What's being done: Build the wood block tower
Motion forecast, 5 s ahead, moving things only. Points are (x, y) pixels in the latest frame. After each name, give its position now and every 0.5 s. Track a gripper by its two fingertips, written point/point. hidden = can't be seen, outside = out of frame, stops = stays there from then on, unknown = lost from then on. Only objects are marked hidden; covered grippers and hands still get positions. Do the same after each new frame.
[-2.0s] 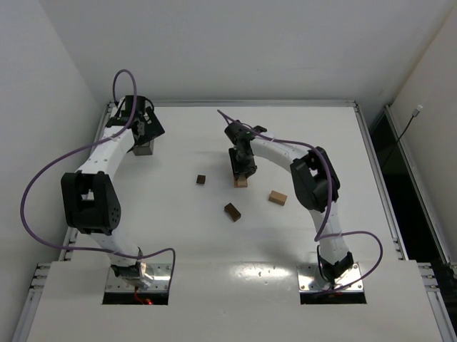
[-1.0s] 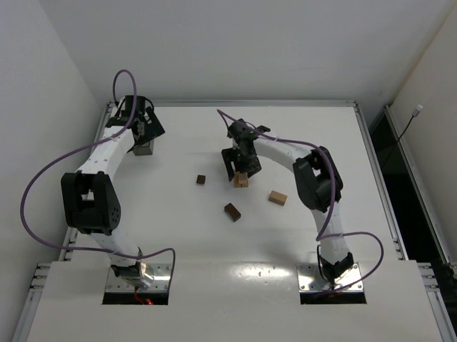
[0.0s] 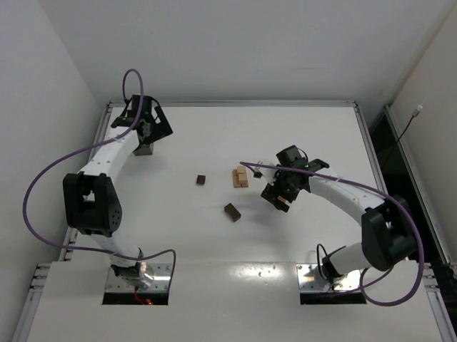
light wood rectangular block: (278, 198) (278, 198) (267, 190) (252, 175) (242, 165) (243, 168) (243, 170) (242, 171) (242, 172) hidden hidden
robot's right gripper: (276, 207)/(284, 192) (275, 206)/(280, 194) (276, 201)/(278, 197) (253, 146)/(257, 145) (238, 165)/(243, 165) (239, 169)/(244, 168) (240, 172)/(244, 171) (238, 172)/(244, 171) (241, 175)/(254, 172) (235, 203)/(242, 192) (227, 214)/(236, 204)

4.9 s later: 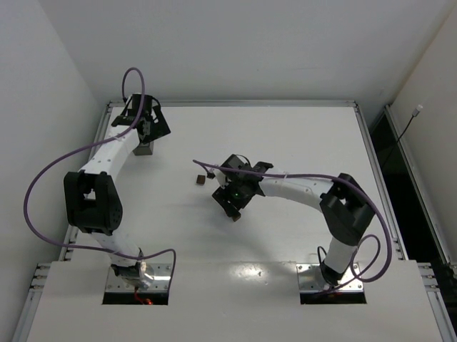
dark wood rectangular block: (232, 212) (232, 212) (232, 214) (231, 214) (227, 214) (226, 214) (226, 214) (227, 214) (225, 192) (236, 165) (241, 161)
robot's right gripper: (228, 215)/(236, 205) (224, 213)/(233, 204) (224, 213)/(229, 209) (223, 215)/(229, 209) (227, 210)/(227, 210) (222, 215)/(232, 204) (220, 218)/(229, 207) (225, 218)/(228, 215) (224, 204)/(227, 201) (229, 162)/(234, 161) (239, 162)/(243, 161)

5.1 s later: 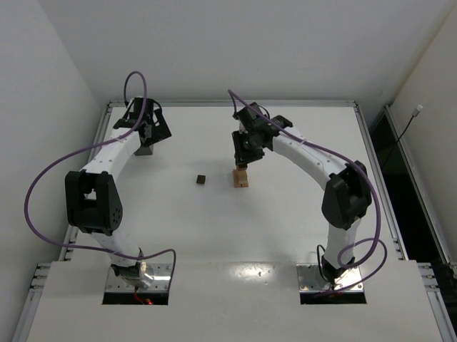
small dark wood block: (201, 180) (201, 180) (201, 180) (201, 180) (201, 180) (201, 180) (201, 180) (201, 180) hidden (212, 156) (217, 170)
robot's left gripper: (144, 146)/(166, 137) (144, 145)/(166, 136) (144, 146)/(166, 136) (144, 146)/(166, 137) (160, 165)/(182, 160) (186, 179)/(207, 180) (198, 179)/(213, 182) (200, 182)/(210, 184) (201, 181)/(206, 182) (210, 159)/(213, 159) (217, 176)/(217, 176)
robot's right gripper: (238, 163)/(242, 162) (241, 167)/(245, 166) (241, 169)/(245, 169) (232, 171)/(251, 168) (237, 166)/(257, 155) (280, 141)/(304, 129) (287, 143)/(311, 133) (287, 143)/(311, 134) (286, 143)/(309, 135) (266, 150)/(284, 141) (249, 151)/(255, 149)

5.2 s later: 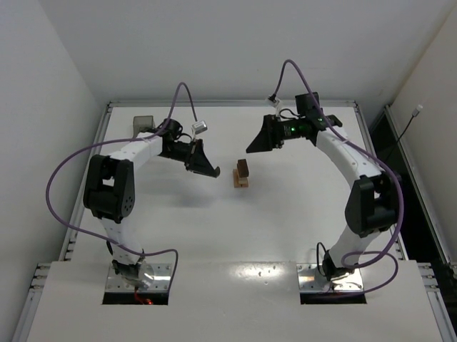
small dark wood block: (216, 172) (217, 167) (221, 167) (222, 168) (222, 168) (227, 168) (236, 165) (239, 163) (242, 161) (245, 158) (245, 157)
robot's left gripper: (217, 175)/(217, 174) (218, 170)/(218, 170) (222, 171)/(222, 171) (224, 172)/(223, 171) (224, 171)/(223, 171) (224, 172)/(222, 169) (204, 168)/(208, 166) (203, 163)/(209, 162) stops
robot's right gripper: (247, 152)/(251, 150) (232, 164)/(235, 163) (228, 165)/(231, 164) (223, 168)/(226, 167) (224, 168)/(225, 168) (224, 169)/(224, 168) (241, 156)/(244, 154) (249, 160)/(252, 158) (244, 158)/(248, 156) (242, 160)/(247, 157) (243, 156)/(248, 154)

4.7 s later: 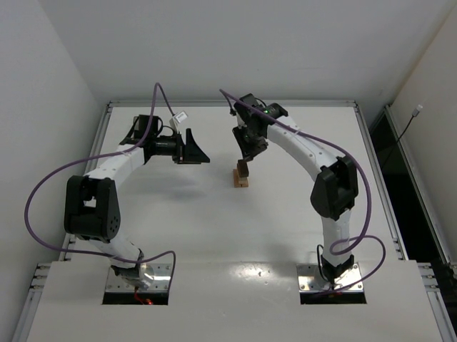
small dark wood block: (248, 157) (243, 156) hidden hidden hidden hidden hidden (245, 166) stops
robot's right gripper: (245, 158)/(250, 156) (241, 156)/(246, 154) (243, 159)/(248, 157) (247, 167)/(252, 165) (241, 163)/(246, 161) (239, 159)/(244, 158) (239, 161)/(244, 159) (240, 161)/(245, 159) (235, 163)/(247, 159) (232, 164)/(247, 157) (265, 135)/(284, 129)

